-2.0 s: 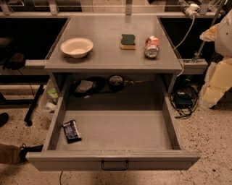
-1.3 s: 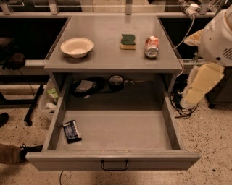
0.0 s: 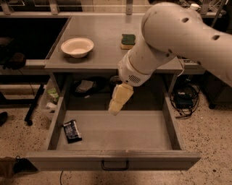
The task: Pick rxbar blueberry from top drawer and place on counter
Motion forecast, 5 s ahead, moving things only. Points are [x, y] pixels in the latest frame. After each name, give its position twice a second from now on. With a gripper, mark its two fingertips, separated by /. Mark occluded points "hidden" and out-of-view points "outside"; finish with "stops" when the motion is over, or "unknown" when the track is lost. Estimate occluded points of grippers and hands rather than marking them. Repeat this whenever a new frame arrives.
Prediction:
robot gripper with yellow fingers: [113, 114]/[119, 65] [108, 123]/[108, 74] [107, 129]/[101, 81] [104, 132]/[100, 86] [96, 135]/[95, 91] [86, 139]/[88, 97] [83, 140]/[85, 99] [81, 143]/[83, 103] [77, 144]/[81, 105] [73, 146]/[79, 107] [70, 147]/[76, 109]

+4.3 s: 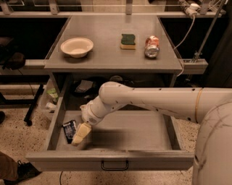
dark blue rxbar blueberry bar: [72, 132] [72, 132] [72, 132] [72, 132] [72, 132] [73, 132] [74, 130] [76, 126] [79, 120] [85, 112] [88, 107]
robot gripper with yellow fingers: [74, 145]/[80, 107] [71, 147]/[77, 108] [68, 148]/[74, 110] [68, 143]/[72, 117] [68, 140]/[71, 120] [69, 141]/[71, 121] [70, 139]/[72, 119] [72, 135]/[74, 114] [75, 130]/[78, 109] [80, 114]/[82, 101] [83, 103]/[84, 97]

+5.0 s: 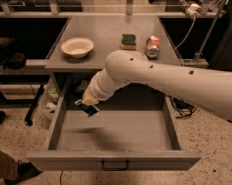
dark blue rxbar blueberry bar: [88, 107] [87, 96] [95, 82] [105, 68] [110, 60] [111, 56] [112, 51] [111, 52] [109, 53] stops
robot gripper with yellow fingers: [83, 103]/[84, 97] [82, 91]/[83, 86] [89, 77]/[90, 72] [100, 62]/[101, 57] [105, 54]/[106, 49] [106, 49]/[108, 44] [108, 44]/[109, 40] [108, 49]/[110, 38] [108, 60]/[115, 29] [111, 58]/[119, 27] [124, 50]/[134, 16]

